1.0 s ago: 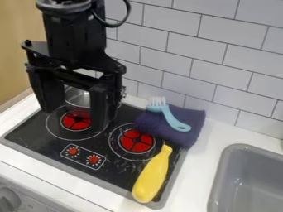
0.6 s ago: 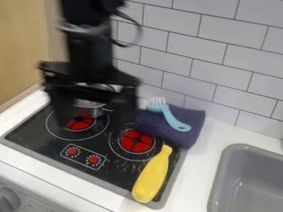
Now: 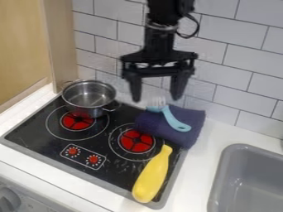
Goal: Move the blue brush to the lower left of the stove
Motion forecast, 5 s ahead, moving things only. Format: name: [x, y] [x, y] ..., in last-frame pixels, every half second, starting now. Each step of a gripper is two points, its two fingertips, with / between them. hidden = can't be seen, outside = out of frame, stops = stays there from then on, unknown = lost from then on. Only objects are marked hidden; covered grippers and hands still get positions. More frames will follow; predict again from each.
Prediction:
light blue brush: [168, 115] [168, 115] [168, 115] [169, 114] [170, 113] [155, 99] [118, 92] [65, 99] [45, 113] [39, 128] [38, 132]
black robot gripper: [136, 101]/[176, 100] [155, 104]/[185, 101] [155, 112]/[184, 109] [157, 117]/[183, 113] [167, 120]/[178, 117] [152, 106]/[163, 103] [115, 99]/[127, 96] [60, 107]/[75, 104] [38, 122]/[53, 120] [29, 133]/[45, 130] [18, 127]/[49, 119]

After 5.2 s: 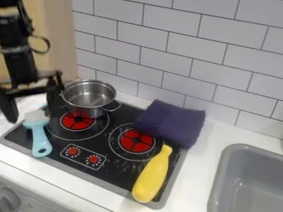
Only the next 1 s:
black robot gripper: [13, 123]/[52, 113] [41, 99]/[80, 103] [106, 89]/[142, 101]

